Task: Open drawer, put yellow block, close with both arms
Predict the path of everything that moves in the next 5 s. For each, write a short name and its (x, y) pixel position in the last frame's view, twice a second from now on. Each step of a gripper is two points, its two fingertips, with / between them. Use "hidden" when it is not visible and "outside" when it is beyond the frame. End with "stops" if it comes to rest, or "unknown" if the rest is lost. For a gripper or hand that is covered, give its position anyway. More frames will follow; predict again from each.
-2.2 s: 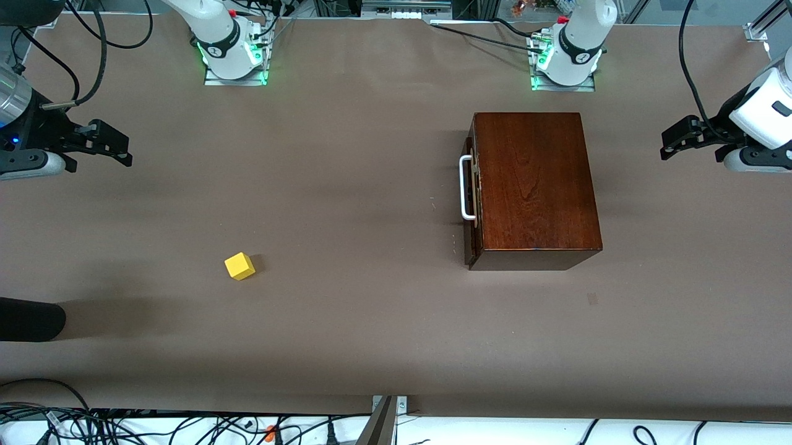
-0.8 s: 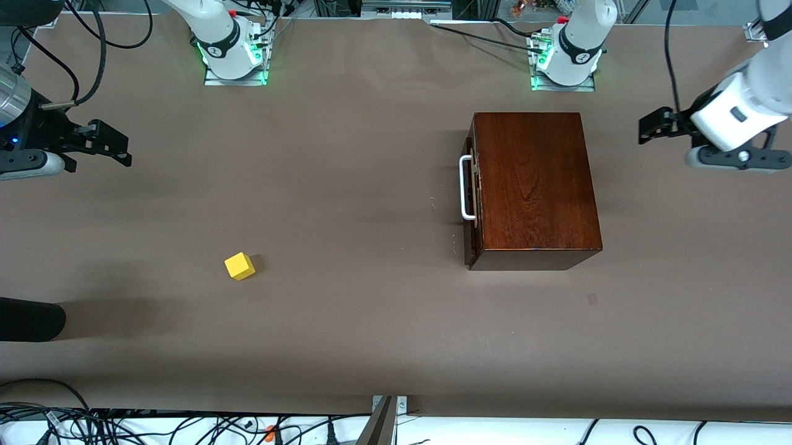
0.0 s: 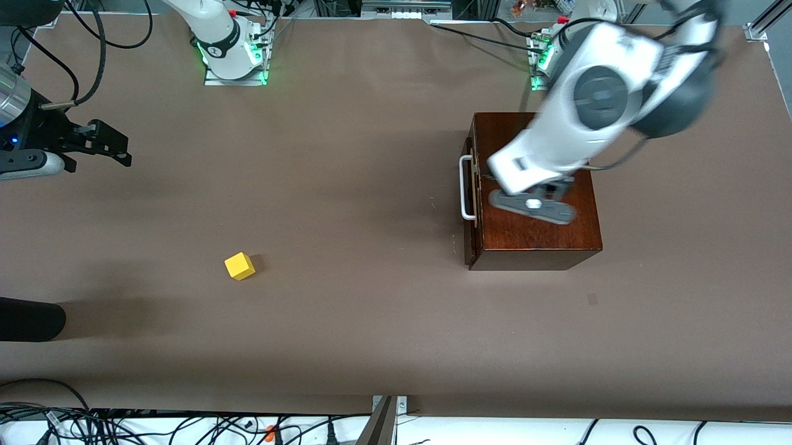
wooden drawer with white handle: (519, 189) (519, 189) (518, 189) (518, 189) (517, 189) (514, 189) (505, 189) (496, 189) (490, 189) (486, 189) (483, 189)
robot's left gripper: (492, 179)/(535, 191) (427, 169)/(465, 178) (424, 173)/(459, 181) (431, 181)/(464, 186) (432, 185)/(465, 188) (425, 186)/(458, 188) (415, 186)/(449, 188) (403, 184)/(437, 185) (399, 182)/(432, 183) (395, 182)/(429, 183) (391, 181)/(425, 183)
robot's right gripper: (76, 167)/(127, 162) (76, 167)/(127, 162) (76, 167)/(127, 162) (77, 170)/(128, 165) (77, 171)/(128, 166) (77, 171)/(128, 166) (77, 171)/(127, 166) (73, 171)/(124, 166) (73, 171)/(124, 167) (73, 172)/(123, 167) (75, 182)/(125, 179)

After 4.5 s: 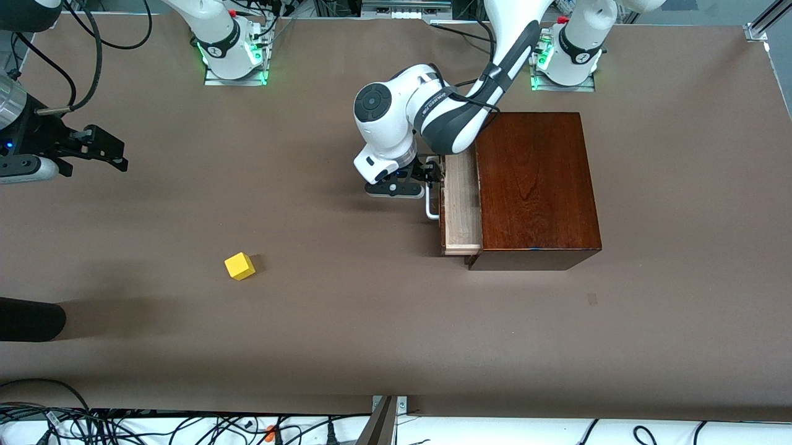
yellow block: (240, 266) (240, 266) (240, 266) (240, 266) (240, 266) (239, 266) (243, 265) (270, 255) (327, 232) (396, 202) (441, 165)
robot's left gripper: (395, 182)/(429, 183) (391, 181)/(425, 183) (396, 167)/(433, 171) (477, 171)/(523, 179) (582, 167)/(630, 179) (630, 171)/(681, 179) (658, 161)/(709, 165) (650, 157)/(702, 162) (647, 158)/(698, 163) (633, 155)/(684, 162) (633, 157)/(683, 164)
robot's right gripper: (73, 172)/(123, 167) (75, 182)/(125, 179) (111, 207)/(156, 203) (175, 251)/(213, 241) (208, 274)/(241, 259) (216, 276)/(247, 261) (225, 273)/(243, 264) (261, 270)/(278, 258) (324, 246)/(339, 229) (388, 207)/(398, 187) (439, 170)/(444, 150)

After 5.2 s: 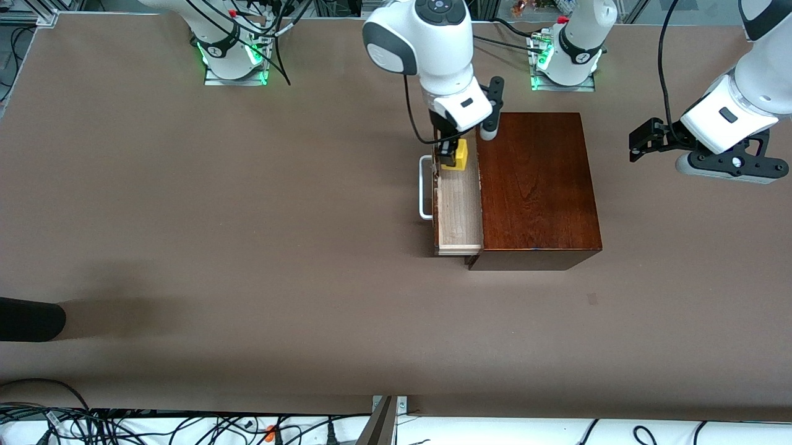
robot's left gripper: (633, 157)/(683, 164) (633, 157)/(683, 164) (631, 156)/(682, 163) (631, 156)/(681, 163) (631, 156)/(682, 163) (631, 156)/(682, 163) (630, 155)/(681, 162) (595, 137)/(644, 150) (489, 121)/(525, 147) (400, 116)/(413, 152) (395, 148)/(391, 182)
robot's right gripper: (451, 165)/(455, 146) (462, 167)/(463, 149) (456, 172)/(457, 155) (453, 176)/(453, 159) (453, 177)/(452, 160) (457, 182)/(457, 154) (423, 166)/(435, 132) (193, 193)/(236, 156) (83, 158)/(138, 133) (79, 132)/(132, 119) (78, 150)/(131, 140)

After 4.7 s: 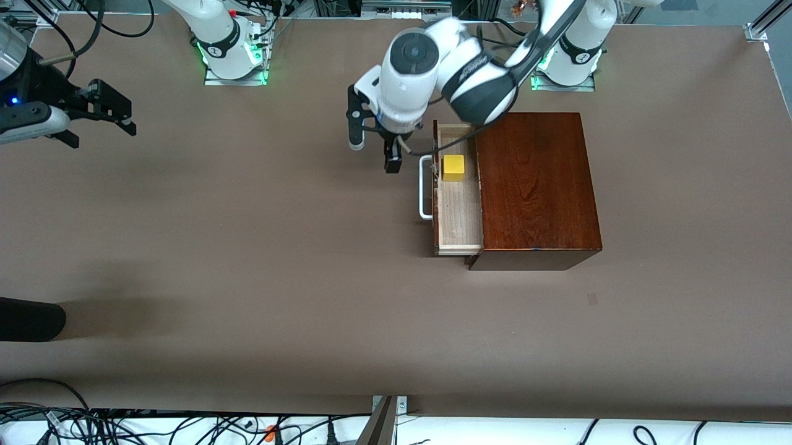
yellow block: (453, 168) (461, 168) (469, 168) hidden hidden hidden hidden hidden hidden hidden hidden
wooden drawer with white handle: (480, 189) (489, 189) (498, 189) (507, 189) (515, 189) stops
robot's left gripper: (388, 131)/(390, 167) (405, 156)/(400, 189) (423, 163)/(420, 196) (445, 168)/(446, 201) (451, 168)/(452, 202) (455, 169)/(458, 203) (466, 150)/(487, 185) (570, 165)/(610, 192) (628, 179)/(679, 186) (655, 172)/(708, 175) (646, 171)/(699, 175)
robot's right gripper: (79, 143)/(132, 132) (79, 154)/(132, 144) (72, 164)/(125, 156) (75, 174)/(129, 165) stops

